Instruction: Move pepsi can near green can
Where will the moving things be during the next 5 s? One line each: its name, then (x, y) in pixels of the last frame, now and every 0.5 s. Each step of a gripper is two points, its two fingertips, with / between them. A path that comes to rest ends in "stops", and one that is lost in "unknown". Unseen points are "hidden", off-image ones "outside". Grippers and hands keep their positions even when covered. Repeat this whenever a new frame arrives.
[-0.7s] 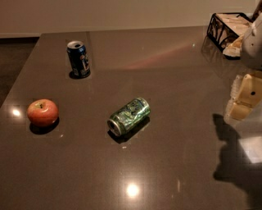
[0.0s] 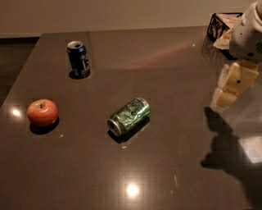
robot gripper: (214, 109)/(214, 45) (182, 96)/(189, 40) (151, 84)/(163, 35) (121, 74)/(140, 30) (99, 69)/(120, 29) (86, 68)/(107, 27) (79, 68)/(99, 28) (75, 67)/(95, 30) (72, 64)/(88, 34) (71, 61)/(82, 40) (72, 56)/(81, 42)

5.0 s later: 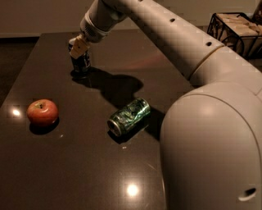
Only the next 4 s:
blue pepsi can: (80, 55) (88, 54) (100, 57) (113, 63) (122, 72) (123, 77) (123, 80) (124, 82) (124, 84)
robot gripper: (72, 56)/(81, 42) (81, 55)/(90, 40) (95, 58)/(103, 42) (108, 65)/(117, 46) (118, 75)/(126, 55) (120, 81)/(127, 60) (121, 86)/(128, 60) (121, 91)/(127, 57) (122, 96)/(127, 55)

